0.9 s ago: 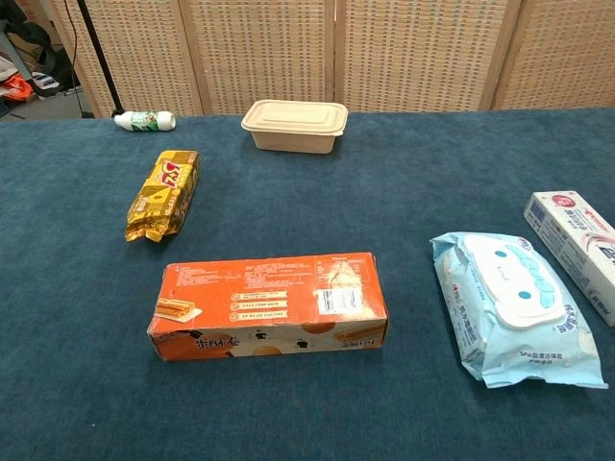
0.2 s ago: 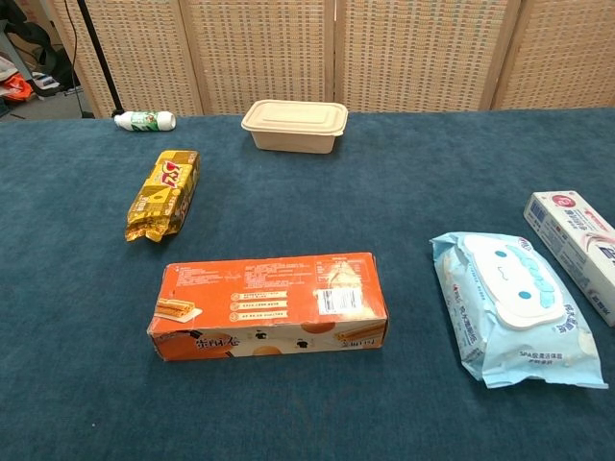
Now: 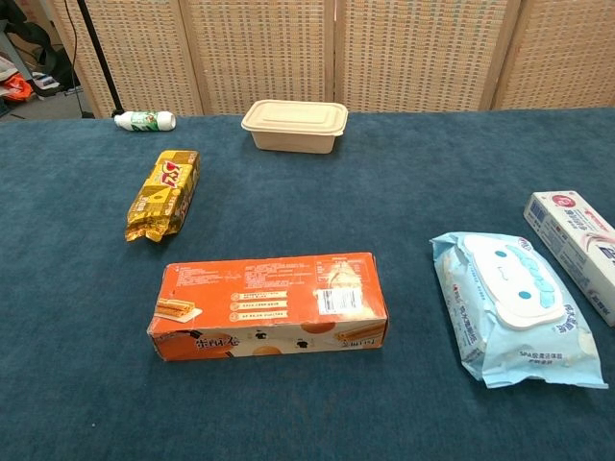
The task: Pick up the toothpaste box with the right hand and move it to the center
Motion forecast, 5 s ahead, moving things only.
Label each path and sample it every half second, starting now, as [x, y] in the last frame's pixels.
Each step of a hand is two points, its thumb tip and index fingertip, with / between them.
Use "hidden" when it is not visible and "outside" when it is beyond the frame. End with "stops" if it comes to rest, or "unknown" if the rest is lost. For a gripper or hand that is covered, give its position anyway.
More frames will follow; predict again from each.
white and pink toothpaste box: [593, 255] [593, 255] [593, 255] [573, 238] [550, 212] [534, 191] [531, 189] [531, 189] [528, 189] [507, 189] [467, 191]
right robot hand: outside outside [613, 313]/[596, 197] [611, 293]/[576, 184] [590, 261]/[548, 159] [559, 232]/[528, 137] [533, 179]/[522, 100] [613, 139]/[588, 103] [587, 172]/[557, 153] [540, 178]/[511, 161] [491, 180]/[466, 167]

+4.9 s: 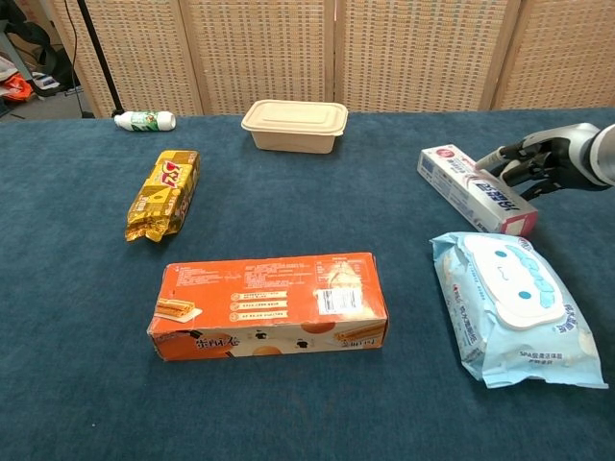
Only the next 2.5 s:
white and pink toothpaste box: [476, 190] [430, 196] [384, 201] [340, 206] [318, 210] [301, 214]
right robot hand: [501, 180]/[476, 166] [450, 183]/[428, 171] [401, 185]/[381, 176] [351, 185]/[335, 174] [326, 170]/[313, 156] [307, 158]/[295, 142]

